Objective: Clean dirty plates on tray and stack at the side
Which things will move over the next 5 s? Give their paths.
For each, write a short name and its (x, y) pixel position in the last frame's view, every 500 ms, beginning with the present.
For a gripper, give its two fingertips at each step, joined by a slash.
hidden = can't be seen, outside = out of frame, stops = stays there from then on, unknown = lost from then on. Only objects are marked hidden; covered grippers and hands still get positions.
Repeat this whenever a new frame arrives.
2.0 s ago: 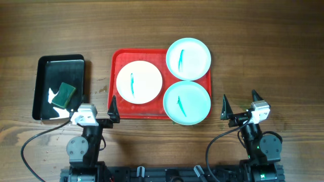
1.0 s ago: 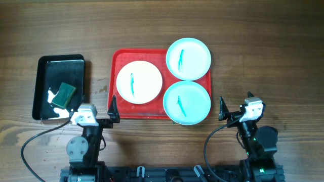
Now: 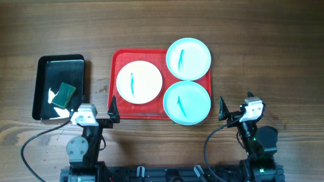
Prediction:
robot's left gripper: (86, 96)/(112, 96) (86, 96)/(112, 96) (86, 93)/(113, 94) (67, 76)/(99, 74) (78, 54)/(107, 47) (72, 66)/(100, 57) (40, 77)/(60, 63) (51, 90)/(68, 78) (59, 94)/(76, 87) (56, 88)/(73, 87) (59, 98)/(68, 97)
robot's right gripper: (221, 97)/(247, 93) (222, 96)/(248, 91) (225, 91)/(253, 86) (226, 64)/(257, 54) (206, 51)/(229, 47) (165, 63)/(181, 61) (159, 70)/(168, 70) (159, 78)/(161, 78) stops

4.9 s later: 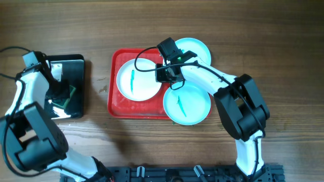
green sponge: (64, 97) (69, 95) (70, 90) (66, 80) (95, 62) (127, 74) (132, 93) (133, 76) (137, 87) (121, 75) (106, 62)
robot's left gripper: (56, 96)/(68, 95) (69, 97)/(69, 97) (75, 96)/(75, 96) (65, 77)/(65, 77) (95, 64)/(95, 64) (130, 75)/(130, 75) (133, 95)/(133, 95) (135, 75)/(135, 75) (138, 89)/(138, 89) (134, 71)/(134, 71) (106, 58)/(106, 58)

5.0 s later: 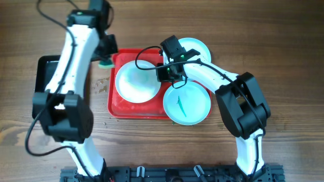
white plate: (138, 81) (138, 81) (147, 65) (152, 51) (147, 62) (142, 72) (137, 80) (136, 77) (135, 75) (135, 75) (135, 72)
green sponge: (106, 62) (75, 68) (79, 67) (82, 67) (82, 67) (82, 66) (86, 66) (105, 65) (121, 67) (125, 81) (126, 76)
robot's left gripper: (106, 58)/(106, 58) (73, 64)/(73, 64) (78, 63)/(78, 63) (80, 62)/(80, 62) (80, 62)/(80, 62) (80, 62)/(80, 62) (82, 62)/(82, 62) (92, 59)/(92, 59) (126, 68)/(127, 68) (131, 89)/(131, 89) (117, 69)/(118, 69)
robot's right gripper: (159, 78)/(160, 78) (159, 80)/(159, 80) (169, 59)/(169, 59) (169, 50)/(169, 50) (163, 47)/(164, 47) (161, 67)/(161, 67) (150, 66)/(158, 62) (152, 69)/(152, 69) (156, 72)/(157, 72) stops

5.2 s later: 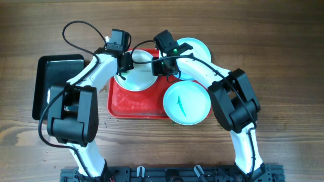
white plate: (135, 70) (137, 74) (137, 74) (137, 77) (136, 77) (139, 73) (147, 59) (155, 51) (160, 56) (231, 58) (242, 74)
green sponge: (125, 70) (138, 84) (125, 69) (138, 84) (114, 68) (95, 59) (83, 63) (80, 70) (87, 69) (112, 62) (118, 61)
robot's left gripper: (121, 66)/(121, 66) (139, 85)/(139, 85) (122, 66)/(122, 66) (140, 85)/(140, 85) (122, 71)/(122, 71) (84, 53)/(84, 53) (85, 55)/(85, 55) (75, 71)/(75, 71) (81, 68)/(81, 68) (117, 56)/(117, 56) (118, 56)/(118, 56)
robot's right gripper: (157, 72)/(158, 72) (158, 71)/(158, 71) (158, 71)/(158, 71) (157, 72)/(157, 72) (157, 73)/(157, 73) (158, 76)/(159, 76) (168, 54)/(168, 54) (170, 45)/(170, 45) (168, 55)/(168, 55) (266, 56)/(266, 57) (258, 88)/(259, 89)

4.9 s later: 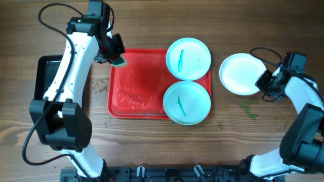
white plate: (243, 74) (236, 74) stops
teal plate: (187, 103) (187, 103) (187, 103) (187, 103) (187, 103) (182, 103) (162, 100) (144, 90) (140, 87) stops
green sponge: (118, 61) (118, 61) (118, 61) (118, 61) (118, 61) (118, 61) (118, 61) (118, 61) (122, 68) (126, 77) (130, 85)
robot's left gripper: (118, 56)/(118, 56) (118, 56)/(118, 56) (118, 57)/(118, 57) (117, 57)/(118, 57) (117, 57)/(118, 57) (117, 57)/(118, 57) (117, 57)/(118, 57) (117, 57)/(118, 57) (118, 57)/(118, 57) (120, 74)/(120, 74) (133, 83)/(133, 83)
robot's right gripper: (262, 86)/(262, 86) (237, 83)/(247, 88) (203, 101)/(212, 103) (203, 103)/(209, 104) (208, 98)/(215, 100) (201, 103)/(207, 104) (177, 83)/(177, 83) (156, 86)/(165, 87) (158, 83)/(162, 83) (161, 84)/(161, 84) (161, 83)/(161, 83)

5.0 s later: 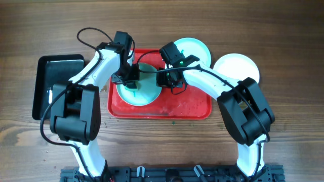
teal plate: (139, 84) (139, 86) (139, 87) (138, 87) (138, 85) (137, 84) (136, 84) (155, 68) (158, 60) (162, 67) (207, 58)
green sponge: (130, 85) (130, 89) (130, 91) (128, 92) (139, 83) (127, 69) (104, 58) (106, 59) (106, 59) (106, 59) (108, 61)
robot's left gripper: (133, 83)/(133, 83) (142, 76)/(142, 76) (141, 95)/(141, 95) (129, 74)/(129, 74) (144, 85)/(144, 85) (122, 78)/(122, 78) (102, 54)/(102, 54) (103, 54)/(103, 54) (103, 54)/(103, 54) (103, 54)/(103, 54) (105, 59)/(105, 59)
robot's right gripper: (161, 83)/(161, 83) (161, 83)/(161, 83) (160, 83)/(160, 83) (160, 83)/(160, 83) (159, 84)/(159, 84) (158, 83)/(159, 83) (156, 82)/(157, 82) (179, 65)/(179, 65) (176, 56)/(176, 56) (175, 55)/(175, 55) (222, 52)/(222, 52)

